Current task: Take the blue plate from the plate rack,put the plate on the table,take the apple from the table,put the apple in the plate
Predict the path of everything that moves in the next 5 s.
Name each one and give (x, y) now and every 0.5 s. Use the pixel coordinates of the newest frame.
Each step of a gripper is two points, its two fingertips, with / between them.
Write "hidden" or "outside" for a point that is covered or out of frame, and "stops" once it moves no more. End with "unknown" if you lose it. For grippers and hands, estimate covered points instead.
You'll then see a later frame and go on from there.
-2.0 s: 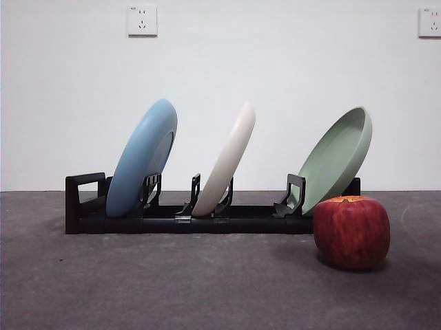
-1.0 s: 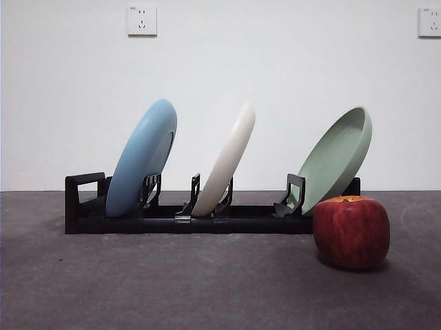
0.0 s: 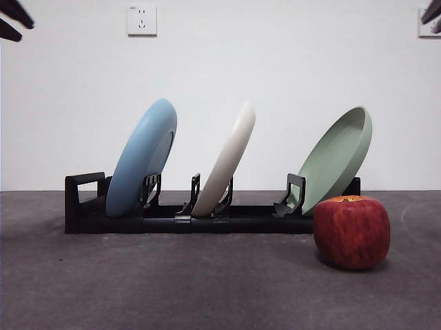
blue plate: (141, 158) (141, 158) (141, 158) (141, 158) (152, 78) (98, 6) (102, 25) (142, 199) (146, 261) stops
left gripper: (21, 39)/(32, 26) (79, 40)/(112, 6) (139, 106)/(175, 85) (151, 110)/(173, 109) (160, 35)/(180, 37) outside outside (193, 195)/(197, 204) (200, 270)/(206, 279) outside outside
right gripper: (422, 22)/(435, 32) outside outside outside outside outside outside outside outside (356, 70)/(419, 105) (314, 196)/(380, 192)

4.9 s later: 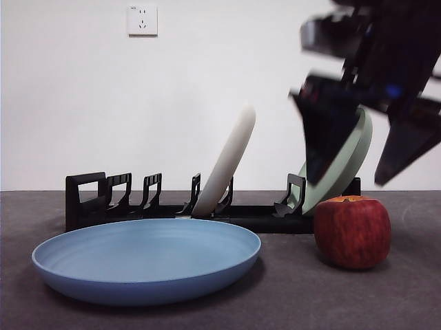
red apple: (351, 232) (355, 232) (266, 170) (185, 172) (165, 222) (153, 232) (149, 232) stops
right gripper: (312, 184)/(380, 184) (319, 241)/(383, 225) (225, 193)/(291, 185) (142, 196)/(211, 188) (123, 253)/(193, 235) (106, 241)/(190, 226) (193, 85)/(267, 94) outside (337, 12)/(342, 16) (357, 45)/(362, 50) (357, 49)/(362, 55)

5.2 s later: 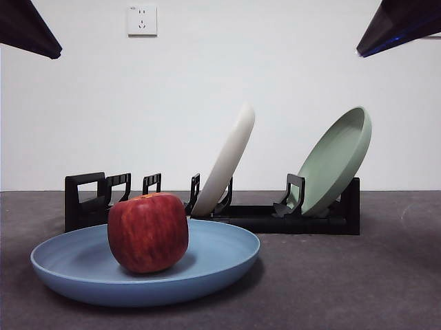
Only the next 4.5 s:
right gripper: (357, 50)/(362, 56) (357, 50)/(362, 56) (357, 50)/(362, 56) (357, 50)/(362, 56) (357, 50)/(362, 56) (402, 25)/(407, 31) outside outside outside outside

